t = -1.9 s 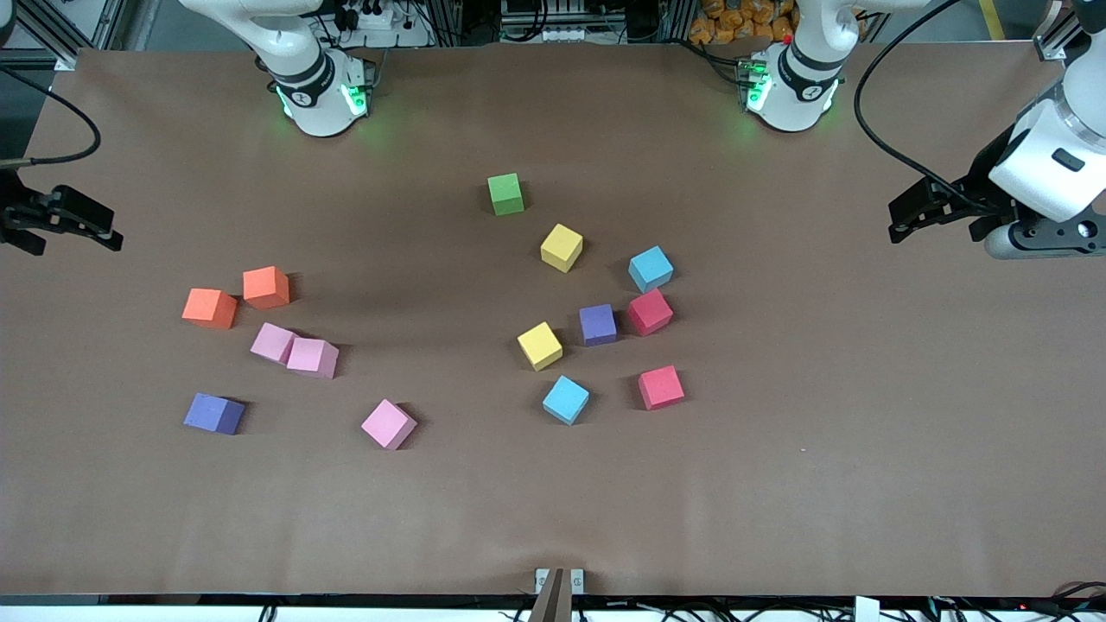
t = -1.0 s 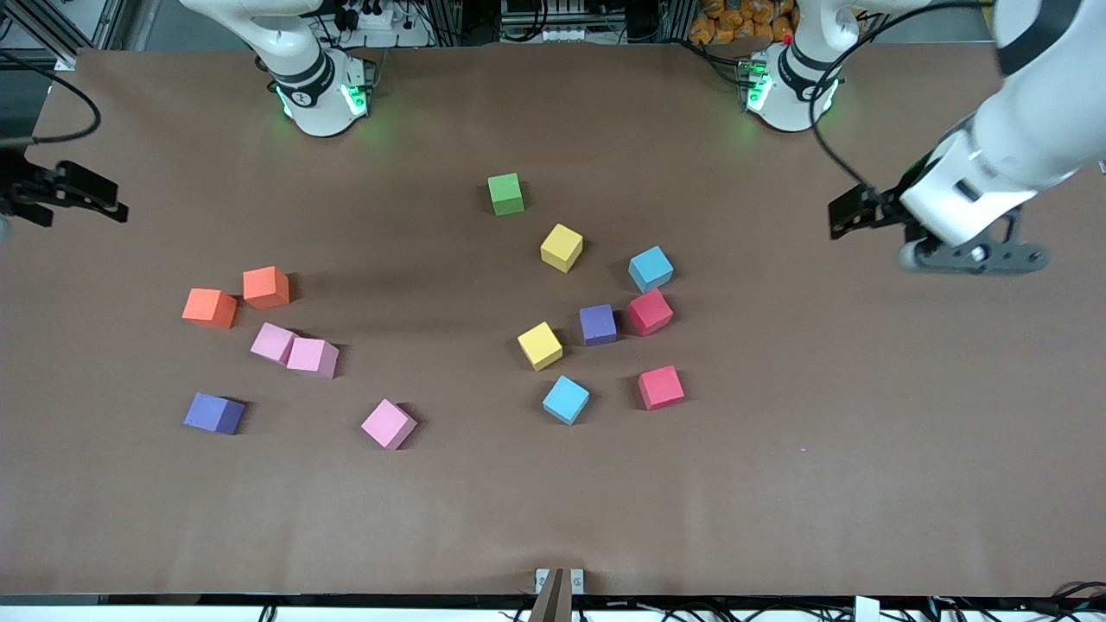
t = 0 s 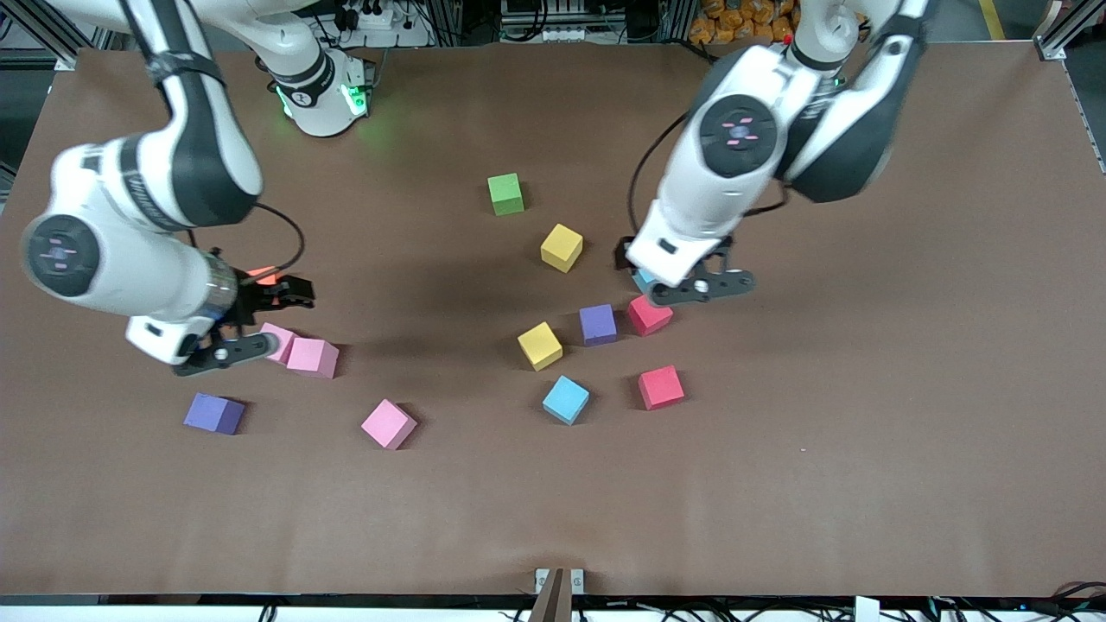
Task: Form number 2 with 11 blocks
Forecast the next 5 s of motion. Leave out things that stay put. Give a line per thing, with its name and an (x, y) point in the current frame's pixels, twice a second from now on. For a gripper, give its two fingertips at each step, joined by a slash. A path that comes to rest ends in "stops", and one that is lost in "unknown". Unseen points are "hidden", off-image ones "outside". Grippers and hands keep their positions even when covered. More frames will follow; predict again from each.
robot's left gripper: (637, 270)/(695, 262) (561, 260)/(610, 241) (521, 239)/(563, 216) (487, 210)/(530, 195) (487, 207)/(529, 198) (482, 193)/(524, 187) (486, 195)/(527, 189) (490, 195)/(530, 189) (494, 194)/(527, 189) (497, 196)/(522, 192) (484, 200)/(507, 190)
robot's right gripper: (253, 318)/(307, 302) (285, 309)/(336, 292) (191, 335)/(243, 330) (161, 348)/(210, 349) (141, 337)/(188, 341) (127, 330)/(173, 336) (121, 329)/(167, 335) (120, 321)/(167, 326) stops

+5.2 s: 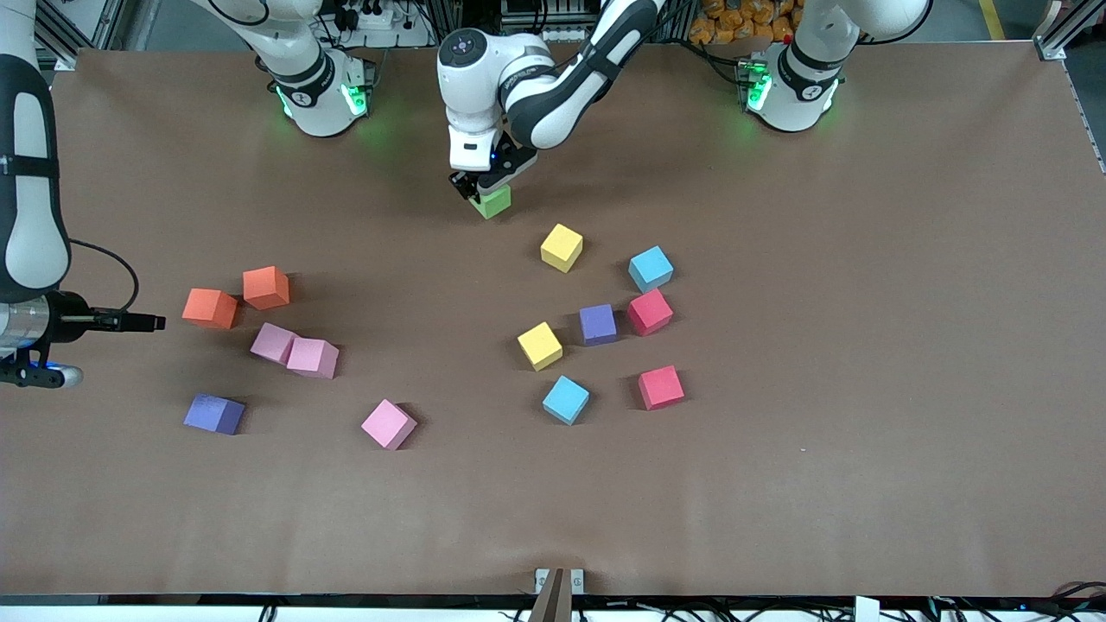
green block: (491, 199) (479, 191) (468, 191) (458, 192) stops
robot's left gripper: (477, 200)/(498, 186) (468, 196)/(477, 175) (466, 199)/(469, 176) (454, 202)/(457, 180) (448, 195)/(451, 173) (453, 200)/(455, 178) (451, 202)/(453, 176) (447, 201)/(451, 166) (438, 195)/(443, 158) (469, 208)/(477, 167) (558, 279)/(573, 234)

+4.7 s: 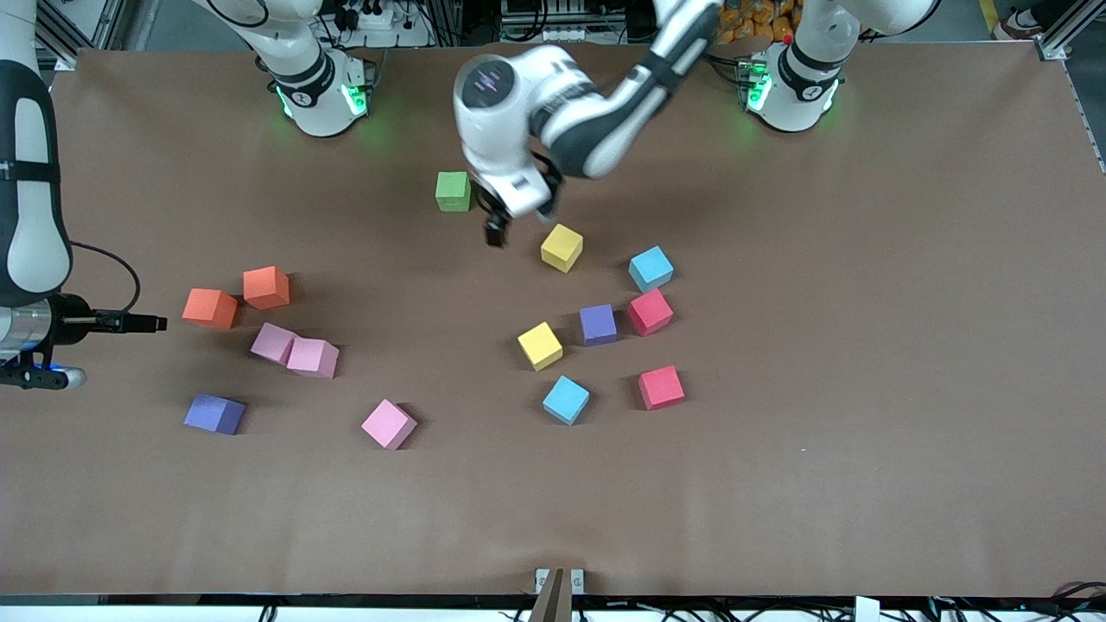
yellow block: (562, 247) (562, 247) (562, 247) (562, 247) (562, 247) (562, 247) (562, 248) (545, 241) (520, 222) (497, 207) (490, 197)
robot's left gripper: (500, 241)/(510, 198) (579, 293)/(598, 249) (561, 276)/(583, 239) (550, 255)/(574, 221) (554, 259)/(577, 225) (550, 260)/(573, 228) (554, 258)/(568, 235) (545, 254)/(554, 231) (514, 227)/(518, 204) (494, 219)/(495, 195) (487, 204)/(489, 181)
robot's right gripper: (119, 320)/(164, 324) (117, 320)/(163, 324) (117, 320)/(163, 324) (129, 328)/(175, 329) (187, 355)/(234, 353) (244, 372)/(293, 362) (273, 378)/(323, 365) (304, 382)/(354, 365) (269, 375)/(318, 357) (252, 359)/(300, 339) (253, 350)/(300, 330)

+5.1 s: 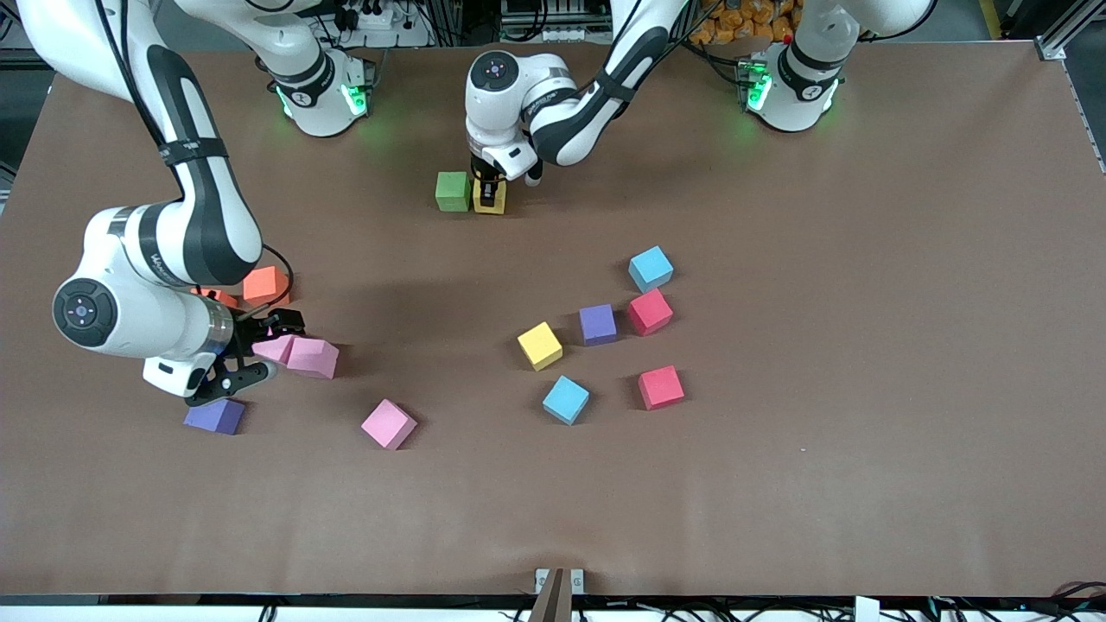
robot's right gripper: (253, 350)/(300, 330) (254, 350)/(301, 331) (252, 350)/(299, 331) (251, 350)/(297, 331) (250, 351)/(297, 331) (236, 354)/(284, 336) (221, 349)/(268, 334) (231, 348)/(278, 331) stops

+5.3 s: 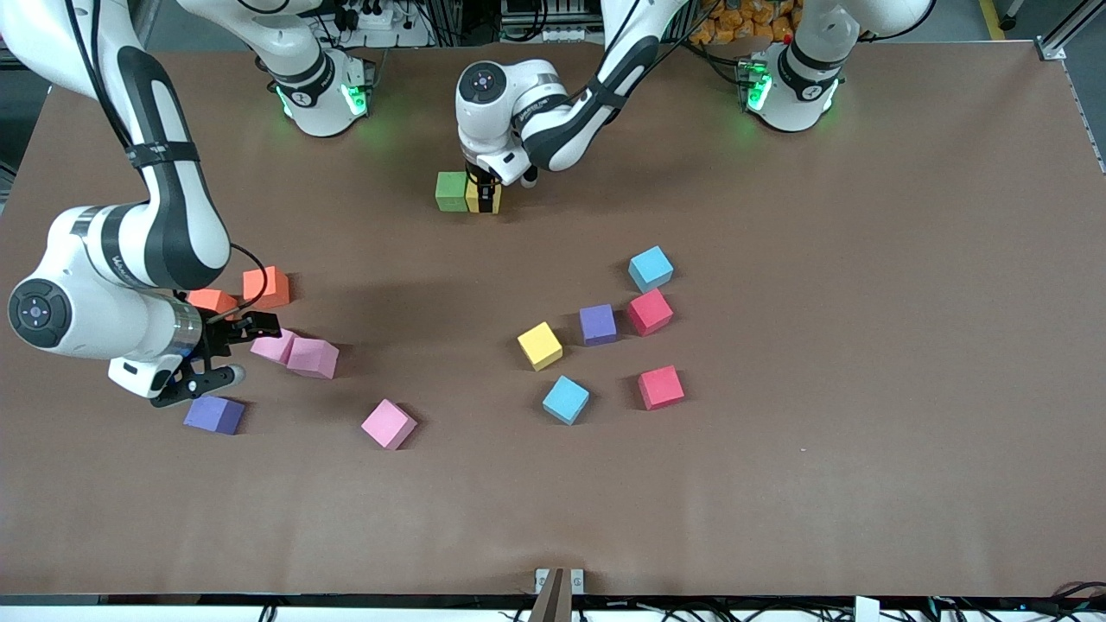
robot's left gripper: (485, 207)/(486, 173) (487, 212)/(487, 178) (481, 203)/(481, 169) (481, 200)/(481, 166) (481, 187)/(483, 151) (524, 254)/(532, 215) (618, 321)/(634, 280) (662, 318)/(676, 278) (665, 291)/(679, 252) (637, 268)/(671, 238) (630, 271)/(672, 252)

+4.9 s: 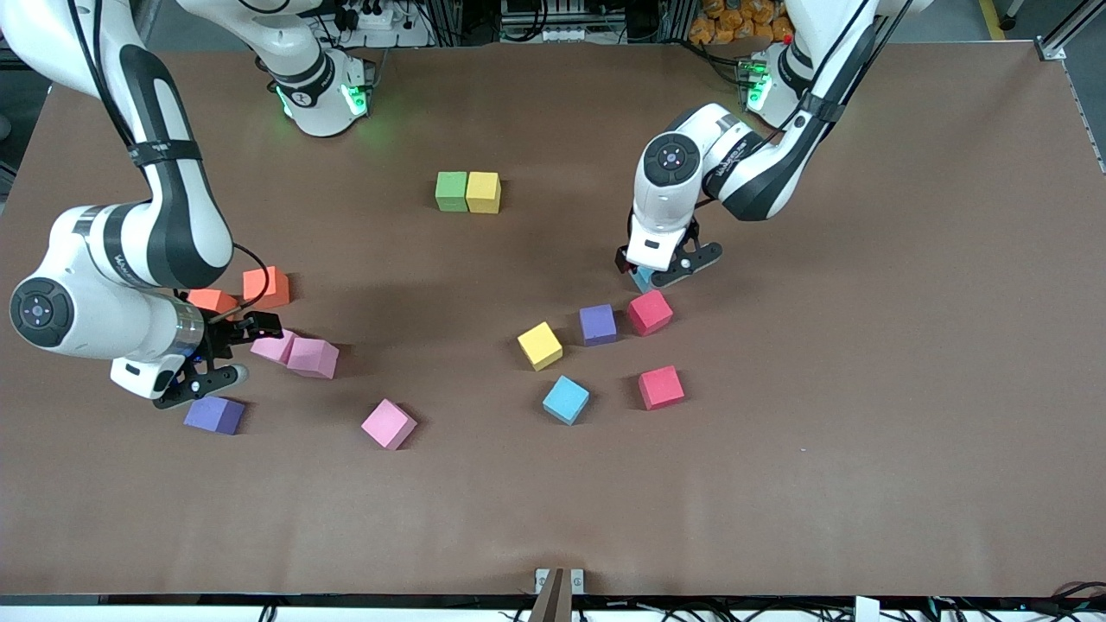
light blue block: (650, 268) (650, 268) (650, 268) (650, 268) (647, 271) (634, 275) (607, 264) (575, 233) (547, 207) (532, 201) (522, 195)
robot's left gripper: (633, 270)/(674, 249) (626, 272)/(669, 257) (632, 273)/(672, 259) (633, 271)/(672, 257) (635, 273)/(659, 262) (628, 287)/(645, 272) (597, 268)/(609, 249) (567, 236)/(572, 215) (542, 215)/(543, 193) (526, 208)/(527, 186) (516, 203)/(518, 181)

